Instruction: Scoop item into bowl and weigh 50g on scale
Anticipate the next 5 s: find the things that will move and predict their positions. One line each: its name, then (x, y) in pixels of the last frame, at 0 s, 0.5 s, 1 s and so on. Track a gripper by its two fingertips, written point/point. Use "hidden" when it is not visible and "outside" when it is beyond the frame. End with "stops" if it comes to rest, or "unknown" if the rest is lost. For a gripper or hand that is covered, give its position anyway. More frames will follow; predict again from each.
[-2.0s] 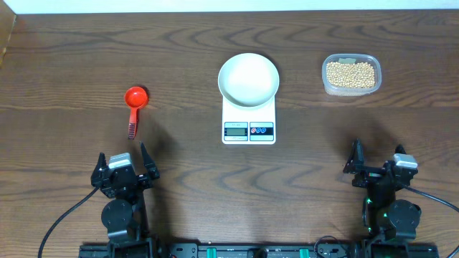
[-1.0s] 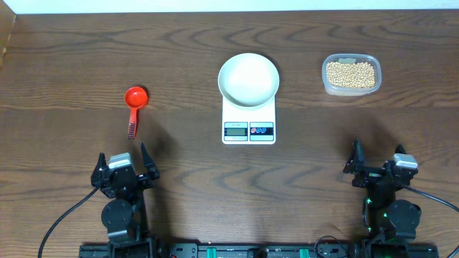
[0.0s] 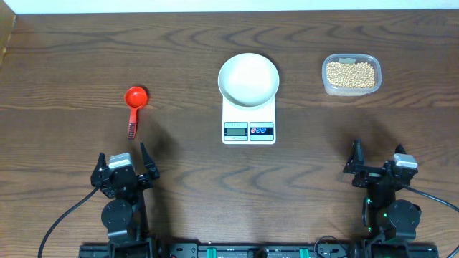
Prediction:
robot's left gripper: (104, 154)/(141, 145) (104, 154)/(141, 145) (104, 153)/(141, 144) (103, 151)/(140, 142) (101, 133)/(139, 126) (107, 99)/(144, 97) (90, 83)/(122, 73) (92, 90)/(120, 77) (99, 84)/(127, 74) (108, 97)/(135, 92) (114, 96)/(133, 93)

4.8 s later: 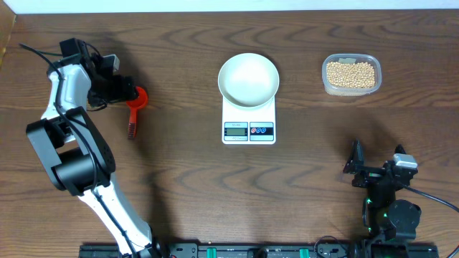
red measuring scoop: (135, 106) (135, 106) (135, 106) (135, 106) (134, 104) (132, 87) (127, 59) (144, 44) (178, 41) (208, 30) (249, 30)
robot's left gripper: (112, 99)/(137, 94) (116, 96)/(133, 93) (120, 97)/(131, 96) (124, 99)/(131, 98) (128, 99)/(129, 99) (125, 90)/(126, 90) (111, 61)/(111, 60) (140, 56)/(139, 55) (177, 53)/(177, 52) (203, 41)/(203, 40) (239, 42)/(239, 41)
robot's right gripper: (356, 141)/(396, 146) (356, 141)/(396, 146) (356, 141)/(396, 146) (356, 141)/(396, 146) (356, 141)/(396, 146) (356, 141)/(396, 146) (356, 141)/(396, 146) (358, 140)/(398, 146) (364, 130)/(400, 136) (347, 62)/(383, 59) (328, 21)/(352, 11)

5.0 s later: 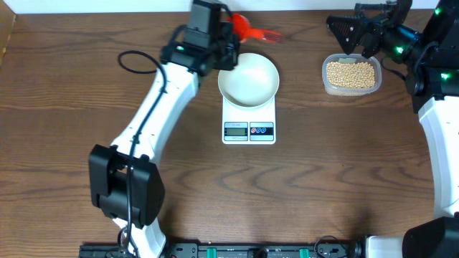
red measuring scoop: (249, 30) (256, 48) (261, 62) (262, 62) (261, 67) (260, 68) (262, 68) (267, 65) (323, 45) (353, 40) (360, 48)
robot's left gripper: (239, 42)/(239, 41) (244, 60)/(244, 59) (243, 72)/(243, 71) (247, 74)/(247, 73) (245, 79)/(245, 78) (246, 82)/(246, 80) (246, 82)/(246, 81) (246, 96)/(248, 67) (233, 93)/(246, 66) (228, 90)/(234, 88) (223, 79)/(224, 79)
robot's right gripper: (328, 21)/(352, 11) (315, 26)/(334, 23) (278, 43)/(287, 46) (278, 57)/(288, 61) (268, 65)/(274, 65) (270, 70)/(273, 70) (272, 71)/(272, 71) (280, 66)/(280, 66) (336, 48)/(336, 48) (371, 46)/(371, 46) (373, 53)/(373, 53)

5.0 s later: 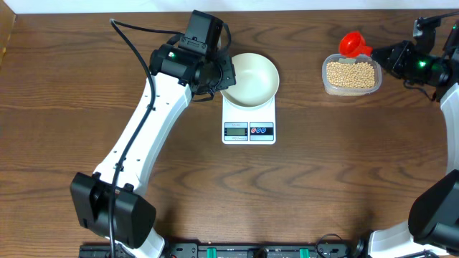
red measuring scoop: (360, 48) (359, 54) (358, 57) (357, 60) stops
robot's left gripper: (223, 79)/(224, 79) (222, 99)/(223, 99) (245, 140)/(246, 140) (255, 140)/(256, 140) (251, 132)/(252, 132) (250, 127)/(251, 127) stops
robot's right gripper: (373, 53)/(373, 53) (372, 58)/(372, 58) (370, 63)/(370, 63) (369, 65)/(369, 65) stops

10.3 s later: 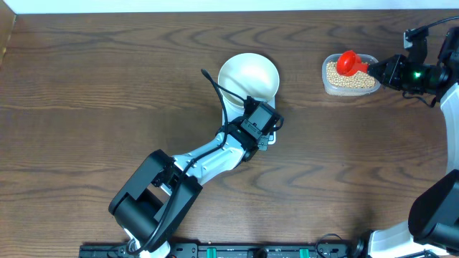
red measuring scoop: (356, 65) (359, 61) (362, 58) (369, 44) (392, 4) (386, 24) (369, 49) (366, 54) stops
robot's left gripper: (250, 131)/(251, 132) (251, 132)/(251, 132) (236, 118)/(238, 118) (123, 84)/(124, 83) (73, 87)/(73, 85) (139, 79)/(141, 78) (237, 120)/(238, 120) (257, 136)/(258, 136) (256, 134)/(257, 135) (248, 125)/(249, 125) (249, 125)/(250, 126)
robot's right gripper: (369, 69)/(369, 69) (369, 69)/(369, 69) (369, 69)/(369, 69) (378, 50)/(378, 50) (408, 7)/(408, 7) (391, 32)/(391, 32) (379, 51)/(379, 51) (374, 61)/(374, 61) stops

